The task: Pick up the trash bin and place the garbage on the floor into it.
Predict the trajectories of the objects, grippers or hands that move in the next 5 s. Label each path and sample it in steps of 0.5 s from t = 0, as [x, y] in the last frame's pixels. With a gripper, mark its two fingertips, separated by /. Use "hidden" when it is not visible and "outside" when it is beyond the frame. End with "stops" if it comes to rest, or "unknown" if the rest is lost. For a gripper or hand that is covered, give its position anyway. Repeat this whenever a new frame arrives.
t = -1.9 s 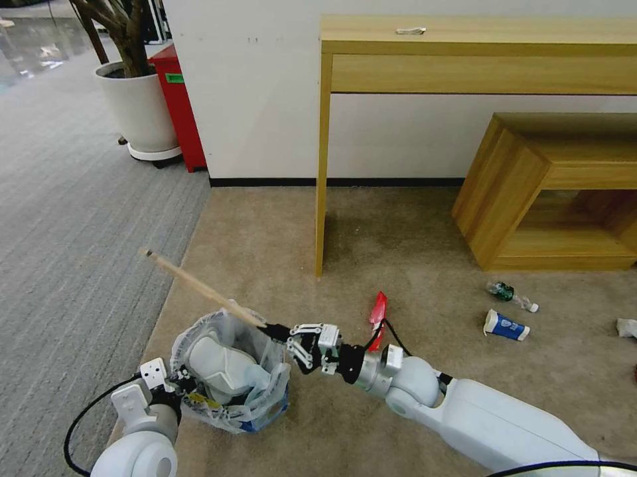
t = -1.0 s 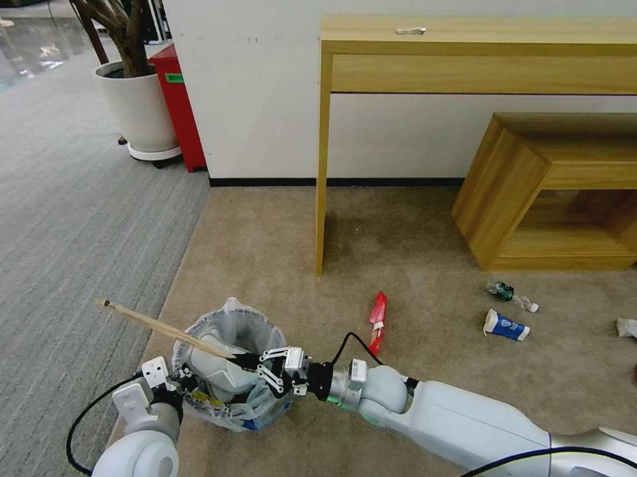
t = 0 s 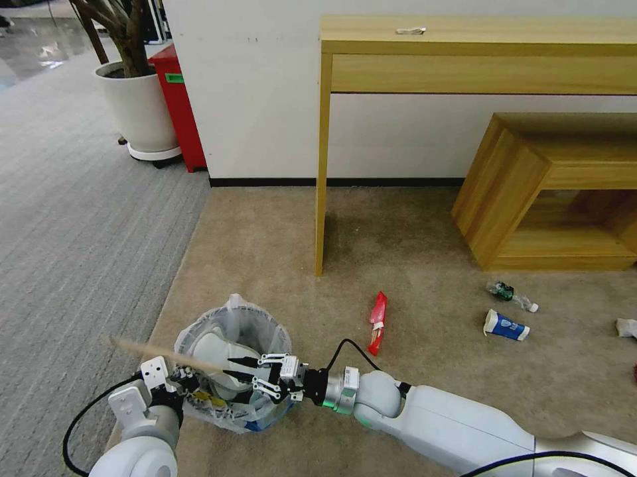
trash bin with plastic liner: [233, 367] [232, 368] [231, 370] [230, 370] [228, 369] [226, 368] [224, 367] stops
long tan cardboard strip: [168, 355] [183, 364] [198, 373] [210, 379] [209, 378] [207, 377] [206, 377] stops
robot's left gripper: [188, 364]/[188, 364] [187, 363]/[187, 363] [185, 367]/[185, 366] [183, 368]/[183, 368] [182, 366]/[182, 366] [180, 366]/[180, 366] [178, 366]/[178, 366] stops
robot's right gripper: [231, 363]/[228, 372] [242, 345]/[229, 382] [260, 321]/[242, 368] [315, 258]/[286, 290] [371, 255]/[339, 269] [398, 282]/[365, 288] [399, 313]/[366, 317] [394, 331]/[361, 335] [388, 337]/[357, 340] stops

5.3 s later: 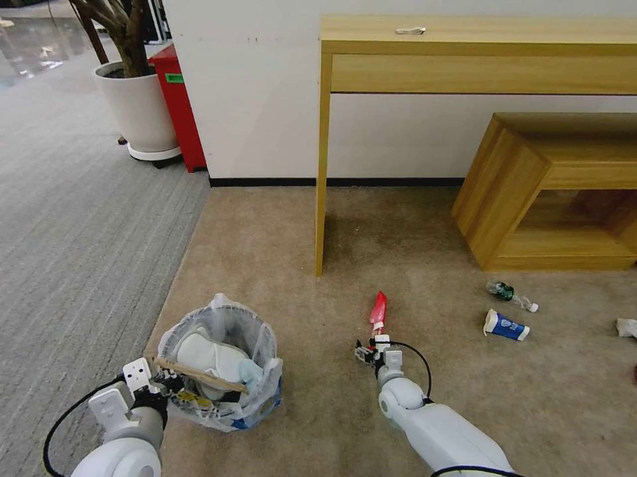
long red wrapper: [377, 323] [376, 323] [371, 323] [372, 324] [362, 323] [355, 324] [353, 326] [372, 317] [375, 303] [362, 286] [328, 276]
robot's left gripper: [173, 365]/[173, 365] [172, 365]/[172, 365] [173, 365]/[173, 364] [176, 365]/[176, 364] [173, 366]/[173, 365] [174, 369]/[174, 369] [175, 370]/[175, 370] [178, 372]/[178, 372] [182, 374]/[182, 373] [185, 373]/[185, 373] [188, 375]/[188, 375]
robot's right gripper: [386, 340]/[359, 341] [379, 338]/[365, 339] [374, 339]/[372, 339] [378, 342]/[378, 342] [374, 341]/[374, 341] [371, 333]/[371, 333] [375, 325]/[375, 325] [391, 309]/[390, 309] [395, 294]/[394, 294] [383, 270]/[383, 270] [349, 260]/[349, 261]

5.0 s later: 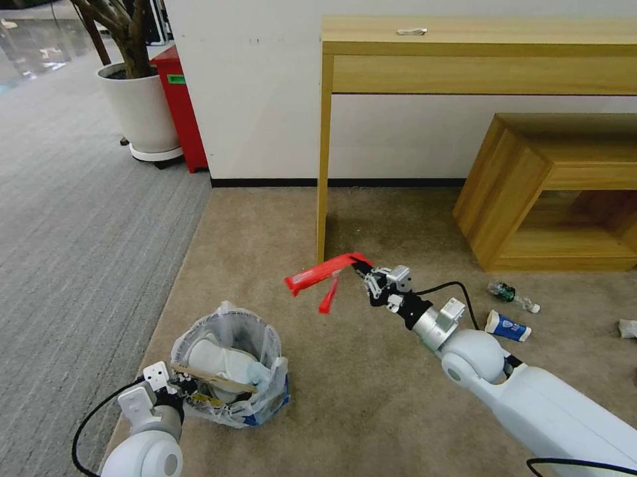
trash bin with plastic liner: [230, 367] [234, 365] [241, 364] [246, 363] [250, 362] [253, 365] [255, 370] [254, 372] [244, 370] [234, 368] [231, 369]
long tan cardboard strip: [213, 378] [217, 377] [224, 377] [231, 376] [235, 376] [238, 378] [240, 382] [239, 383] [228, 381] [213, 376] [207, 377]
long red wrapper: [328, 276] [303, 295] [280, 315] [263, 328] [255, 340] [254, 353] [255, 356] [253, 353] stops
robot's left gripper: [188, 375]/[188, 375] [194, 377]/[194, 377] [201, 378]/[201, 378] [206, 380]/[206, 380] [211, 380]/[211, 380] [212, 382]/[212, 382] [215, 383]/[215, 383] [213, 383]/[214, 383] [200, 379]/[200, 379] [188, 366]/[188, 366] [185, 375]/[185, 375]
robot's right gripper: [349, 260]/[349, 261] [323, 274]/[323, 274] [297, 291]/[297, 291] [283, 295]/[283, 295] [270, 310]/[270, 310] [264, 326]/[264, 326] [263, 330]/[263, 331] [264, 326]/[264, 327] [258, 325]/[258, 325] stops

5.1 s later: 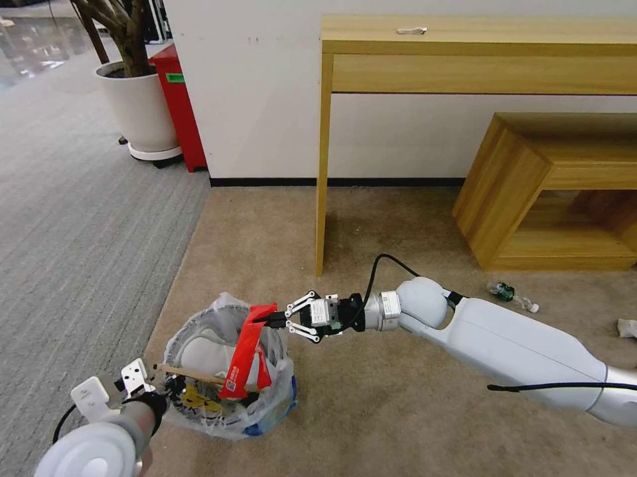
trash bin with plastic liner: [230, 370] [237, 371] [244, 376] [248, 376] [249, 376] [247, 374] [244, 372] [242, 371] [238, 368] [234, 364] [226, 358]
long tan cardboard strip: [205, 378] [212, 383] [219, 385] [222, 385] [224, 384] [223, 382] [220, 381] [218, 379] [214, 375] [210, 371] [204, 362]
long red wrapper: [249, 354] [249, 349] [243, 356] [240, 363] [241, 362] [243, 359] [244, 358] [243, 357] [242, 353] [238, 349] [232, 344]
robot's left gripper: [185, 375]/[185, 375] [191, 385]/[191, 384] [199, 384]/[199, 384] [201, 383]/[201, 383] [203, 382]/[203, 382] [203, 382]/[204, 382] [198, 381]/[198, 381] [196, 382]/[196, 382] [192, 374]/[192, 374] [191, 371]/[191, 371] [180, 359]/[180, 359]
robot's right gripper: [257, 325]/[257, 325] [257, 322]/[257, 322] [249, 325]/[249, 326] [242, 334]/[242, 334] [244, 334]/[245, 345] [247, 318]/[253, 362] [253, 297]/[260, 355] [269, 243]/[262, 299] [352, 190]/[320, 219] [452, 205]/[411, 213] [487, 239]/[446, 239]

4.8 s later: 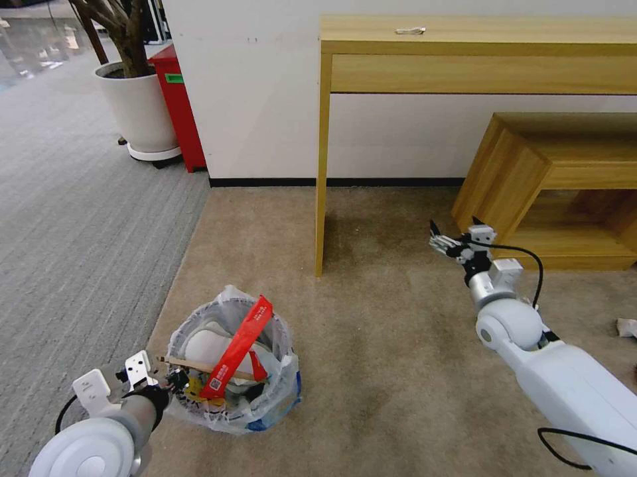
trash bin with plastic liner: [233, 363] [218, 352] stops
long tan cardboard strip: [210, 370] [196, 354] stops
long red wrapper: [238, 349] [226, 339] stops
robot's left gripper: [188, 367]/[188, 367] [173, 350]/[174, 350] stops
robot's right gripper: [477, 221]/[435, 223] [500, 245]/[457, 245] [458, 275]/[420, 282] [501, 273]/[458, 275] [473, 289]/[433, 295] [454, 302]/[415, 312] stops

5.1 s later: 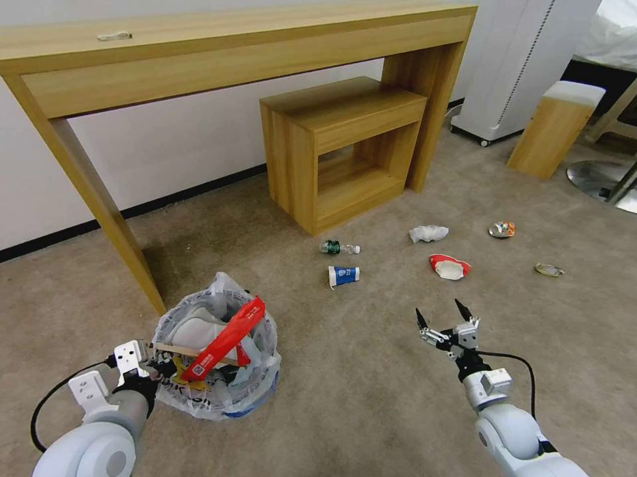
robot's right gripper: [455, 302]/[417, 310] [453, 299]/[414, 307] [454, 297]/[415, 305] [456, 296]/[416, 305] [454, 296]/[415, 305] [454, 295]/[415, 304] [453, 296]/[415, 305] [450, 295]/[411, 307] [445, 294]/[408, 309] [439, 285]/[404, 301] [429, 298]/[397, 319]

